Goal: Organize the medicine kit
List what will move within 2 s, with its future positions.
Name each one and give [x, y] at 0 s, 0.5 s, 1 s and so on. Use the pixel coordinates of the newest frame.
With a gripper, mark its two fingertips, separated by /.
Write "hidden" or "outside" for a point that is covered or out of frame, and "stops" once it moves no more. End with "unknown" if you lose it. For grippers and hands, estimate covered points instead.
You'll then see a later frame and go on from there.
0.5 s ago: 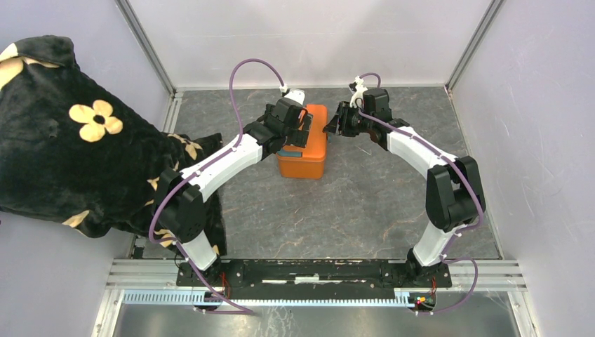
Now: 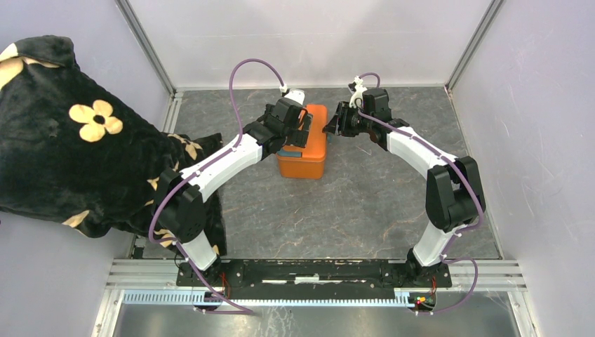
robot's left gripper: [276, 130]/[300, 136] [276, 130]/[300, 136] [275, 130]/[300, 137] [264, 127]/[290, 132] [235, 141]/[261, 137]
robot's right gripper: [324, 130]/[330, 131] [321, 133]/[330, 134] [317, 136]/[326, 138] [328, 135]/[338, 137] [364, 131]/[384, 130]

